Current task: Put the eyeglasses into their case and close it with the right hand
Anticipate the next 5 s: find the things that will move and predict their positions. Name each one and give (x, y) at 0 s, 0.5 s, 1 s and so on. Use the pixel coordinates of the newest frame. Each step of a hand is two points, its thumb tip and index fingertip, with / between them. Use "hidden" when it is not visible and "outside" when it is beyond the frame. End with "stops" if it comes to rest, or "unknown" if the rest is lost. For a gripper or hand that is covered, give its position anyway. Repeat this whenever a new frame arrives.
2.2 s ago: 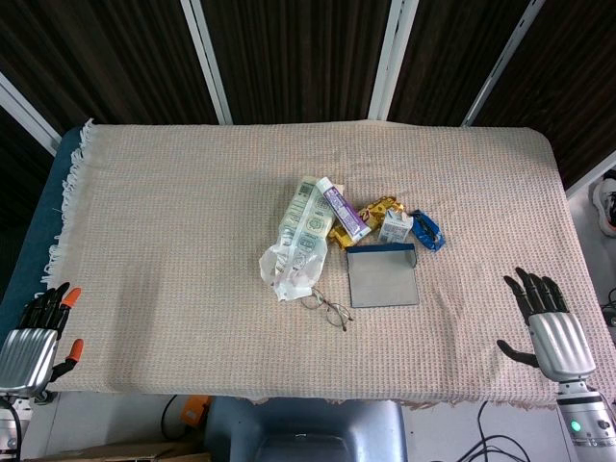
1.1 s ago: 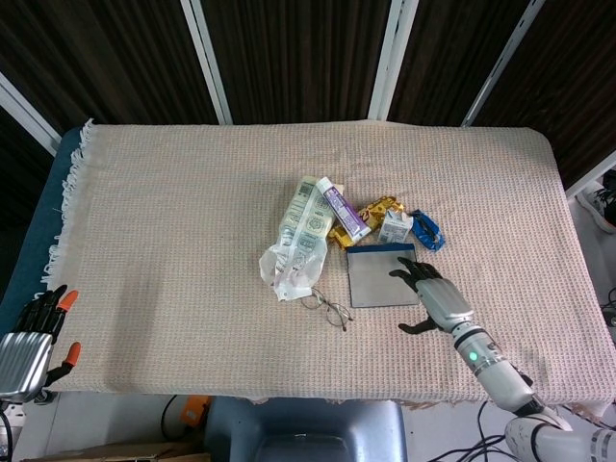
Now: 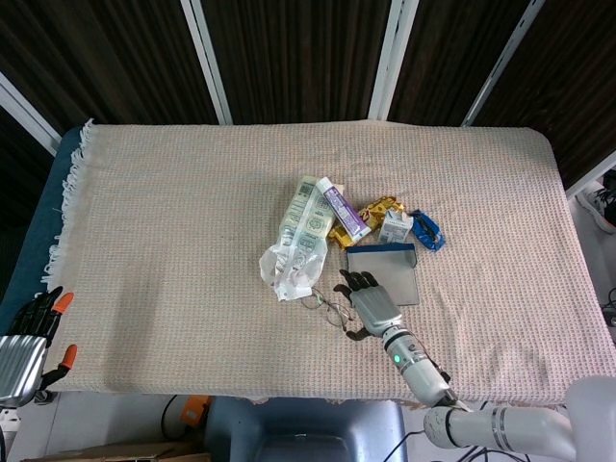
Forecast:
wire-rimmed eyeglasses: (327, 308) (322, 305) (319, 302) (319, 302) (319, 302) (320, 304) (322, 303) (343, 291) (370, 277) (392, 266) (381, 266)
right robot hand: (347, 333)/(335, 289) (344, 323)/(335, 283) (349, 312)/(340, 273) (336, 312)/(328, 282) (325, 310)/(319, 290) (322, 305)/(319, 296) (322, 302)/(320, 295) (344, 291)/(342, 284) (371, 279)/(370, 272) (391, 269)/(392, 263) (382, 269)/(382, 259)

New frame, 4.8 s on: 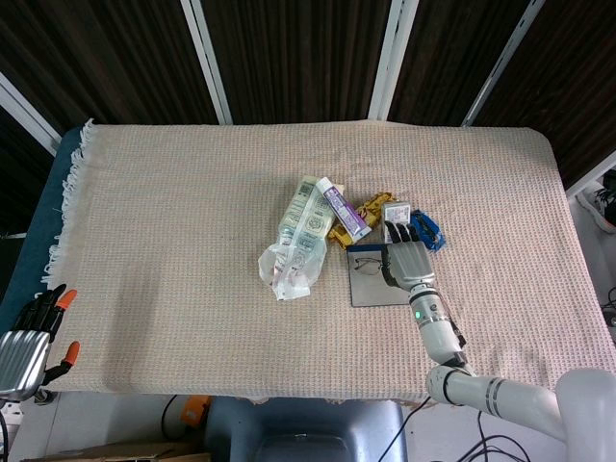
right robot hand: (384, 269)/(385, 263) (380, 269)/(376, 252) (386, 275)/(378, 236) (384, 278)/(376, 233) (383, 276)/(375, 230) (381, 270)/(373, 225) (380, 266)/(372, 221) (391, 292)/(382, 245) (400, 316)/(394, 288) (395, 314)/(391, 289) (394, 304)/(391, 283)

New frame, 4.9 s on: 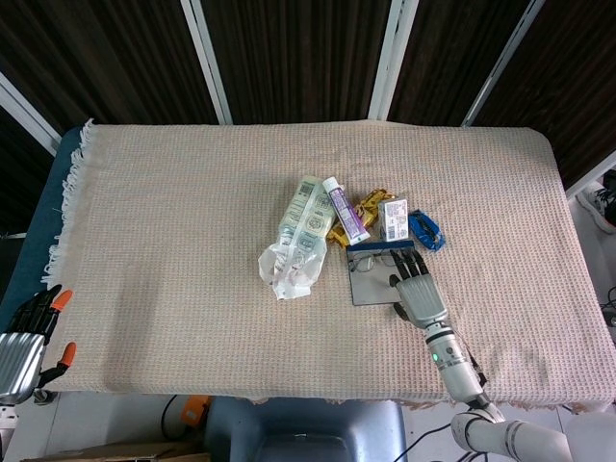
wire-rimmed eyeglasses: (377, 261) (376, 257) (373, 250) (373, 251) (375, 254) (381, 275) (387, 298) hidden hidden hidden hidden
blue folding glasses case: (383, 272) (381, 268) (378, 259) (377, 256) (378, 256) (384, 277) (389, 295) (391, 291) stops
right robot hand: (395, 305)/(392, 284) (394, 299)/(391, 277) (393, 286)/(390, 268) (387, 280)/(385, 264) (387, 278)/(387, 267) (393, 300)/(393, 289) (401, 312)/(401, 301) (405, 300)/(403, 283) (415, 301)/(403, 271) (409, 304)/(401, 266) (402, 306)/(395, 268)

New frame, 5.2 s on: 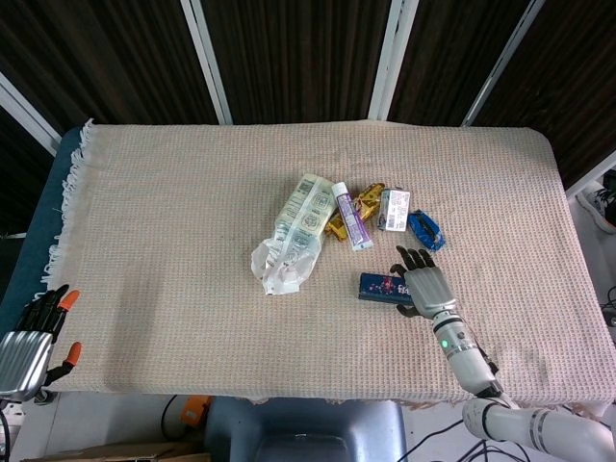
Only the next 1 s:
right robot hand: (398, 307)/(392, 270) (397, 308)/(392, 278) (400, 307)/(391, 257)

